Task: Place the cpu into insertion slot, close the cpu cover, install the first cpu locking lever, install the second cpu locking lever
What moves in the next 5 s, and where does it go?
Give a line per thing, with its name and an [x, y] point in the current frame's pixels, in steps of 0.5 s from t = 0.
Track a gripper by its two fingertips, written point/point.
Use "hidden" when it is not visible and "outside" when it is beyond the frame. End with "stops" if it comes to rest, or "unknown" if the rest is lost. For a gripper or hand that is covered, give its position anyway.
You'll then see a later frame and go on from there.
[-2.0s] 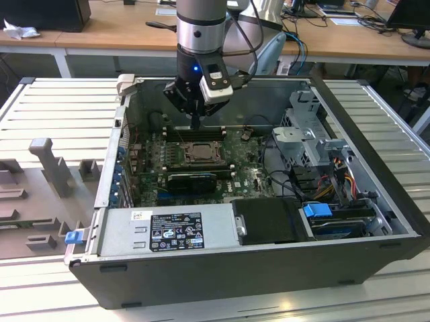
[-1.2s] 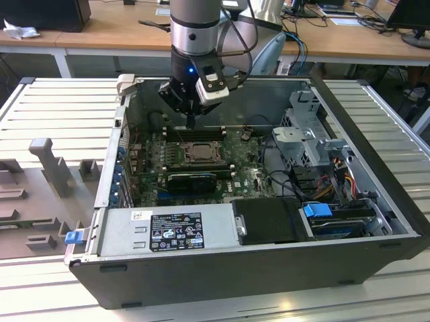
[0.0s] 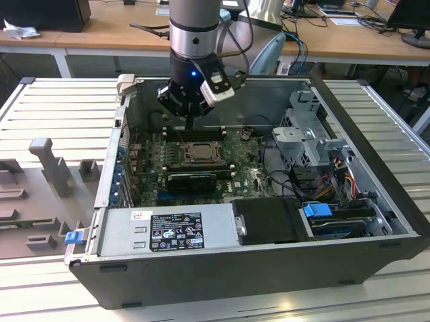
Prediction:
metal cpu locking lever: [178, 134] [178, 134] [178, 134] [178, 134] [179, 133] [181, 133] [183, 133] [186, 132] [188, 132] [192, 134] [197, 136]
gripper: [189, 129]/[189, 129] [181, 130]/[180, 130] [170, 131]/[169, 131] [165, 130]/[165, 130] [165, 128]/[165, 128] [169, 126]/[169, 126] [175, 126]/[175, 126] [180, 126]/[180, 126] [186, 127]/[186, 127] [194, 127]/[194, 127] [196, 127]/[196, 127]

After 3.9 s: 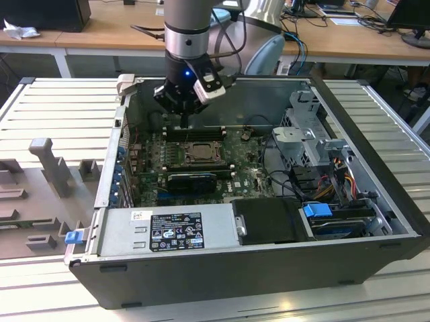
metal cpu locking lever: [187, 132] [192, 134] [196, 135] [198, 136] [199, 137] [199, 137] [199, 138] stops
gripper: [185, 127]/[185, 127] [193, 127]/[193, 127] [196, 127]/[196, 127] [198, 130]/[197, 130] [201, 132]/[201, 132] [203, 133]/[203, 133] [205, 134]/[205, 134] [206, 136]/[205, 136] stops

